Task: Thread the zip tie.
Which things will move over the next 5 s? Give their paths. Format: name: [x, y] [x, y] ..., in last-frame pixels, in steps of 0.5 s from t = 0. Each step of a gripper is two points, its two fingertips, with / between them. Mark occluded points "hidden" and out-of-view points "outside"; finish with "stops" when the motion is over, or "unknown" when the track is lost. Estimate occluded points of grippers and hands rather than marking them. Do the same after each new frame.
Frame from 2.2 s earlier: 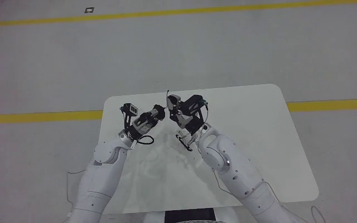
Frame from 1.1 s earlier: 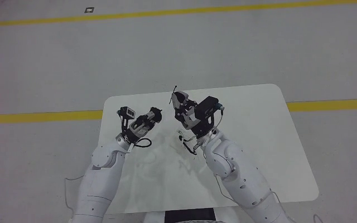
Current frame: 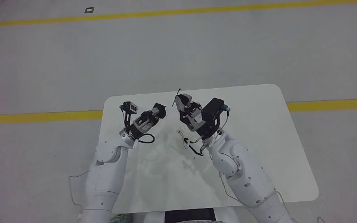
black zip tie: [176, 98] [176, 98] [177, 97] [174, 103] stops
black zip tie: [162, 108] [167, 110] stops
robot's left gripper: [163, 103]/[163, 103] [170, 107]/[170, 106] stops

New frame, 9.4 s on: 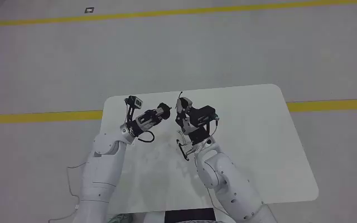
robot's right gripper: [178, 96]/[178, 96] [175, 97]/[176, 97] [174, 97]/[175, 97] [173, 97]/[174, 97] [173, 96]/[173, 96] [173, 96]/[174, 96] [173, 96]/[173, 96] stops

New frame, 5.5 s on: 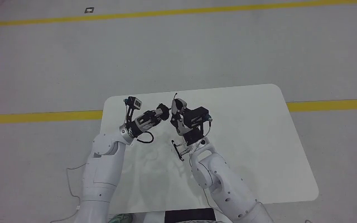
black zip tie: [172, 102] [173, 100] [181, 101] [177, 105] [177, 104] [173, 106] [172, 108] [170, 106] stops
robot's right gripper: [173, 97]/[173, 97] [174, 95]/[174, 95] [180, 98]/[181, 97] [177, 102]/[177, 102] [177, 101]/[177, 101] [173, 103]/[174, 103] [172, 104]/[172, 104] [169, 103]/[170, 103] stops

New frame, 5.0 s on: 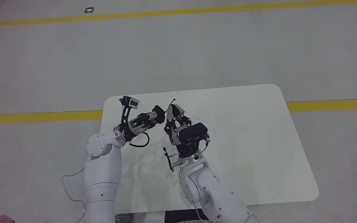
black zip tie: [169, 105] [169, 105] [169, 106] [169, 106] [169, 106] [168, 107] [167, 109] [166, 109] [166, 110] stops

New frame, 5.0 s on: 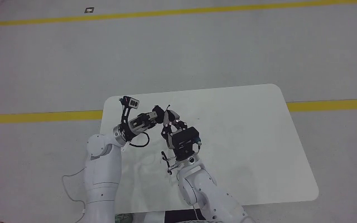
black zip tie: [165, 112] [165, 111] [165, 110] [166, 110] [168, 110] [169, 109] [162, 101] [155, 94] [153, 93] [152, 92] [150, 91]
black zip tie: [161, 113] [161, 113] [161, 113] [161, 113] [161, 113] [160, 112] [156, 108] [151, 104] stops
robot's left gripper: [163, 108]/[163, 108] [163, 108]/[163, 108] [163, 108]/[163, 108] [163, 108]/[163, 108] [163, 108]/[163, 108] [163, 108]/[163, 108] [160, 103]/[160, 102] [152, 99]/[152, 99] [150, 98]/[150, 97] [150, 99]/[149, 99] [153, 100]/[152, 100]
robot's right gripper: [165, 107]/[166, 107] [166, 107]/[166, 107] [165, 106]/[166, 105] [166, 104]/[166, 104] [162, 106]/[176, 102] [158, 120]/[198, 102] [162, 114]/[203, 96] [160, 123]/[194, 97] [159, 124]/[192, 99] [160, 119]/[193, 96] [160, 119]/[194, 96]

